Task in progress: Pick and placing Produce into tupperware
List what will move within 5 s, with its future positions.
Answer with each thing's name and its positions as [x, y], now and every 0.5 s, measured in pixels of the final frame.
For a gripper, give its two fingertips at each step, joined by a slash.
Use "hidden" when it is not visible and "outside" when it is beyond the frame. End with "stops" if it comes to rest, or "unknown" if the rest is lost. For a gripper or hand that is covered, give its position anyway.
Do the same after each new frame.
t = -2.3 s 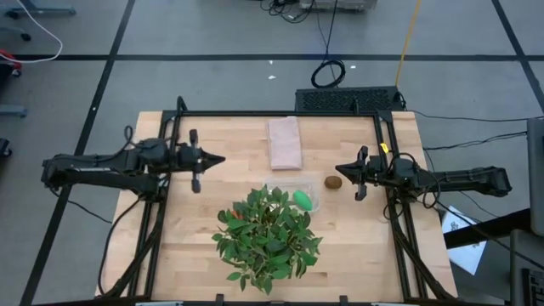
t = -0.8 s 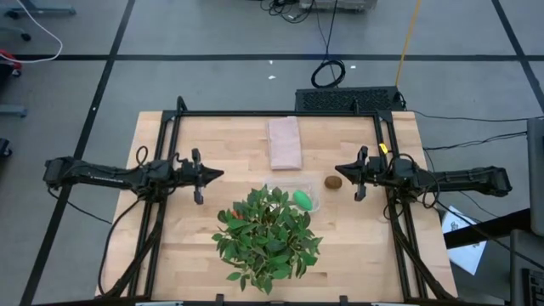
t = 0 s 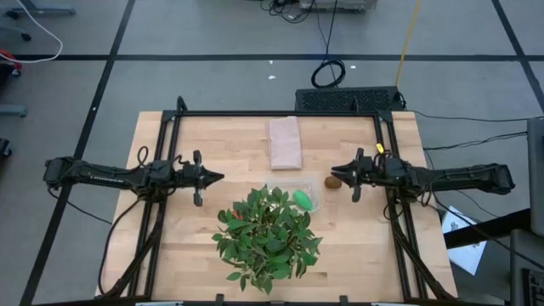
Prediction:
robot's right gripper: [332, 170]/[333, 167] [331, 172]/[332, 164] [335, 171]/[339, 159] [332, 178]/[335, 165] [332, 185]/[334, 170] [333, 185]/[333, 170] [333, 187]/[334, 171] [331, 188]/[331, 173] [330, 190]/[331, 175] stops

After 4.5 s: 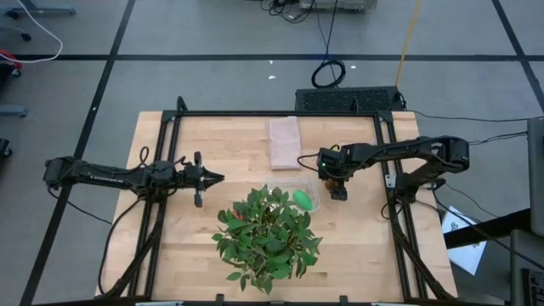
brown kiwi: [333, 182] [333, 182] [333, 182] [335, 178] [336, 174] [341, 171] [346, 172] [346, 176] stops
robot's right gripper: [331, 191]/[332, 176] [330, 190]/[331, 178] [331, 190]/[331, 179] [329, 187]/[330, 175] [331, 182]/[330, 169] [337, 178]/[335, 164] [342, 179]/[340, 166] [342, 181]/[340, 168] [344, 182]/[341, 169] stops

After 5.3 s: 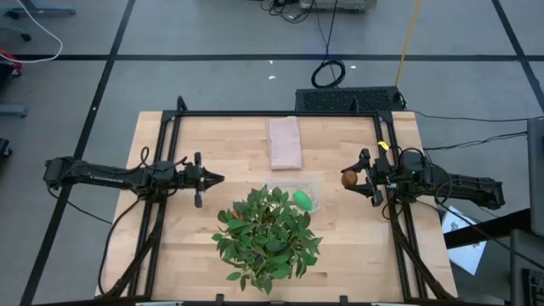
brown kiwi: [349, 178] [349, 179] [344, 177] [335, 177] [318, 177] [302, 177] [294, 179] [288, 182] [283, 184] [282, 186] [282, 188]
robot's right gripper: [347, 184]/[343, 171] [346, 185]/[343, 172] [340, 182]/[338, 170] [331, 182]/[328, 170] [314, 177]/[313, 165] [298, 182]/[296, 170] [287, 191]/[285, 179] [282, 190]/[281, 178] [281, 192]/[280, 180] stops

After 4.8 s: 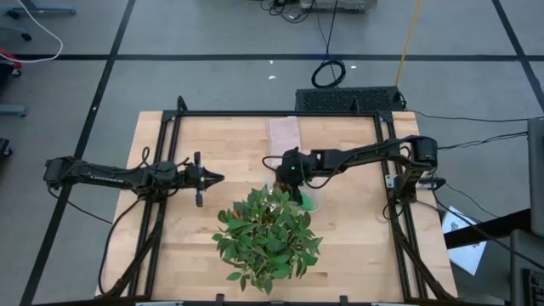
robot's right gripper: [278, 193]/[277, 181] [279, 195]/[278, 183] [281, 196]/[280, 184] [282, 198]/[281, 186] [283, 202]/[281, 190] [281, 201]/[279, 189] [279, 204]/[278, 192] [280, 203]/[279, 192] [281, 204]/[280, 191] [281, 197]/[280, 183] [284, 196]/[283, 181]

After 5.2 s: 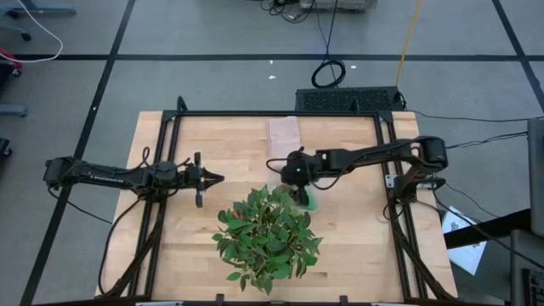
robot's right gripper: [284, 193]/[284, 179] [291, 185]/[290, 184] [288, 193]/[288, 193] [290, 187]/[290, 187] [309, 176]/[309, 176] [329, 170]/[329, 170] [336, 163]/[336, 163] [338, 168]/[338, 168] stops

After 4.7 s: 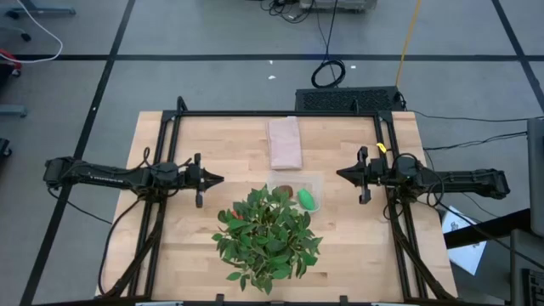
robot's left gripper: [224, 179]/[224, 180] [224, 181]/[224, 182] [225, 176]/[225, 178] [224, 184]/[223, 192] [228, 197]/[224, 212] [232, 210]/[230, 223] [234, 212]/[233, 228] [236, 203]/[235, 222] [236, 207]/[236, 226] [237, 211]/[237, 229] [238, 212]/[237, 230]

